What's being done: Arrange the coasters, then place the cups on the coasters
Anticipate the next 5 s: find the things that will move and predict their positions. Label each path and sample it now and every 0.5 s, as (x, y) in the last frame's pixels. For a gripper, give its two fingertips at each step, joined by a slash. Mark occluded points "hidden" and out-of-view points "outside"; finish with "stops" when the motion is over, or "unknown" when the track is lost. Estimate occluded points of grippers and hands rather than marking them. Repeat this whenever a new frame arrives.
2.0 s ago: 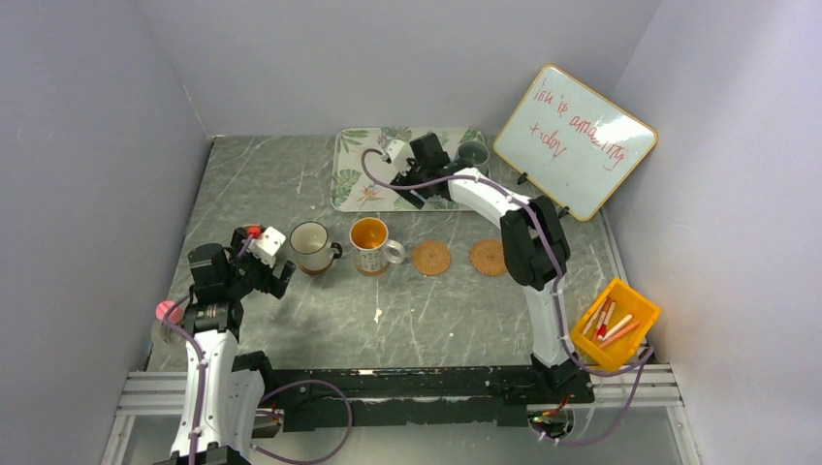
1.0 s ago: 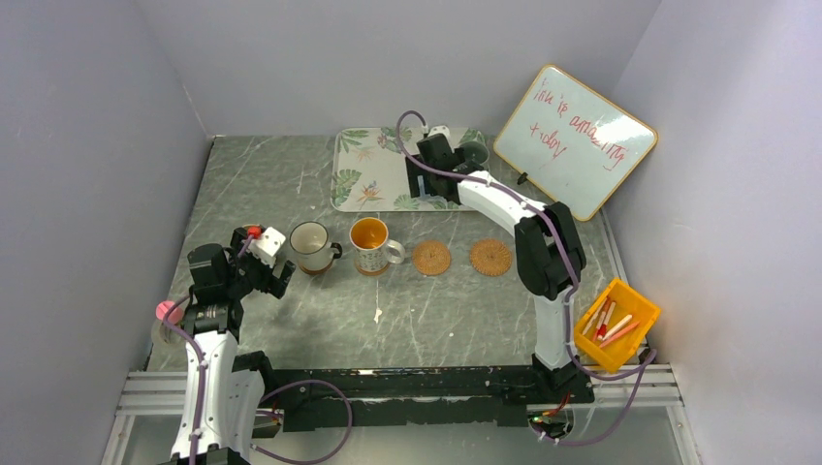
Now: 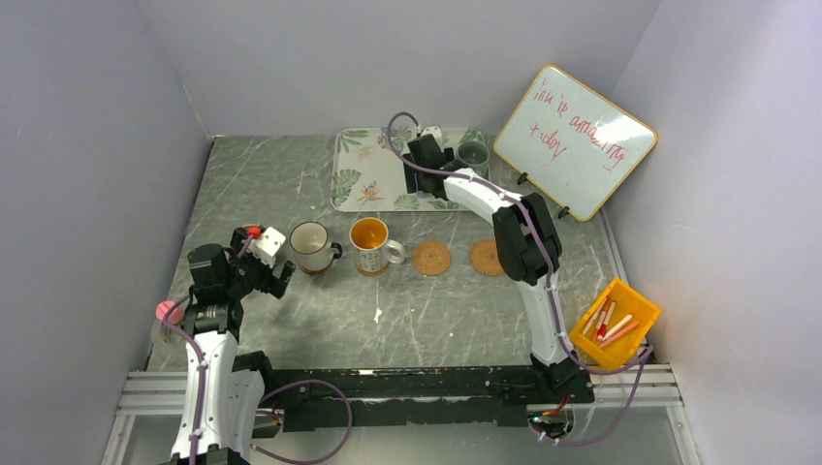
blue mug: (429, 179) (426, 171) (421, 164) (433, 173) (440, 191) (448, 209) (450, 226) (446, 240) (437, 248) stops
robot's right gripper: (416, 185)/(443, 181) (427, 183)/(433, 182) (429, 183)/(434, 181) (447, 175)/(451, 172) (455, 192)/(459, 189) (465, 214)/(467, 209) (468, 234)/(471, 229) (462, 247)/(464, 243) (452, 258)/(454, 253) stops

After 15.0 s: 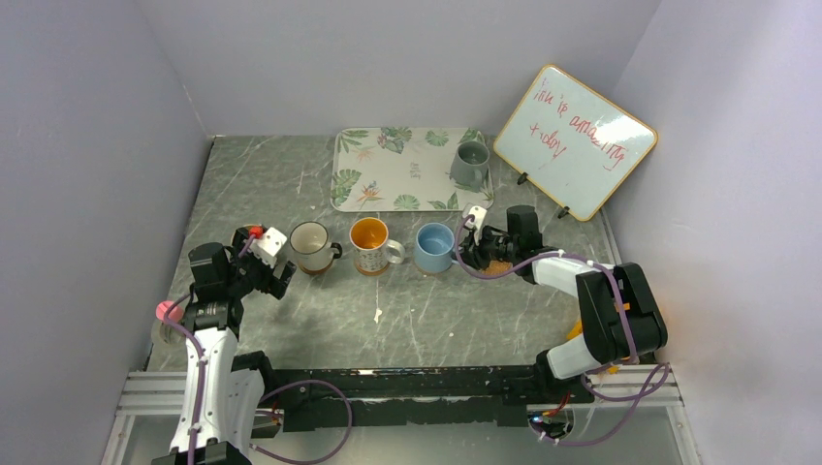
robot's right gripper: (452, 255)/(455, 250) (451, 254)/(455, 246) (452, 257)/(455, 248) (453, 257)/(455, 250) (453, 253)/(455, 247) (452, 255)/(455, 245) (482, 217)/(494, 198) (492, 180)/(513, 170) (459, 179)/(481, 172) (468, 185)/(480, 182) (469, 177)/(474, 175)

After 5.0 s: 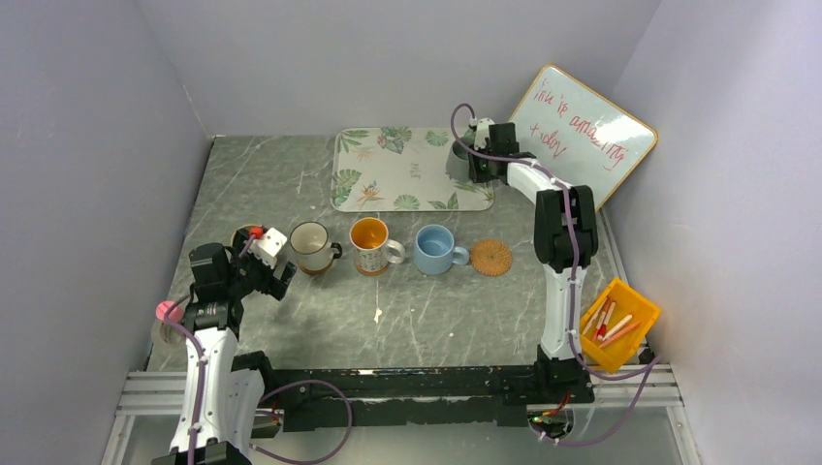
grey-green mug: (465, 159) (471, 167) (497, 195) (493, 235) (494, 244) stops
robot's right gripper: (469, 177)/(474, 175) (481, 184)/(486, 182) (507, 220)/(512, 217) (504, 252)/(509, 249) (505, 260)/(509, 257) stops

